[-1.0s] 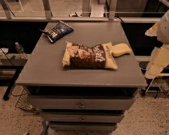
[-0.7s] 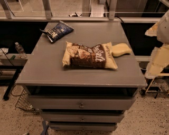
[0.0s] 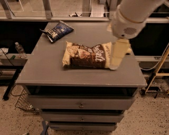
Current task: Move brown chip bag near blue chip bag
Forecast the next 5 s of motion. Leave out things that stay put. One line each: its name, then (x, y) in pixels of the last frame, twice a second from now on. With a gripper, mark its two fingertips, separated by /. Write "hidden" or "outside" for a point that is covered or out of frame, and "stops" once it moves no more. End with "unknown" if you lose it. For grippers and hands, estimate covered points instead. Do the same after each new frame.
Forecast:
brown chip bag: (89, 56) (89, 56) (89, 56) (89, 55) (82, 44) (76, 33) (77, 26) (77, 20) (78, 16) (76, 19) (79, 23)
robot gripper: (113, 69)/(108, 29) (90, 65)/(88, 32) (78, 66)/(79, 37) (76, 62)/(78, 49) (73, 44)/(74, 37) (69, 25)/(70, 19) (70, 18)/(71, 12) (71, 12)/(72, 7) (74, 8)/(74, 4) (71, 11)/(71, 7) (73, 15)/(73, 11)

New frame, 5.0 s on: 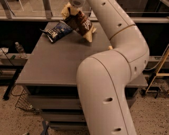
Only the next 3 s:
brown chip bag: (79, 23) (82, 28) (83, 30) stops
robot gripper: (73, 15)/(73, 11) (75, 21)/(75, 17) (76, 26)/(75, 21) (75, 27)/(75, 22) (74, 31)/(75, 21) (74, 35)/(75, 18) (75, 32)/(77, 14)

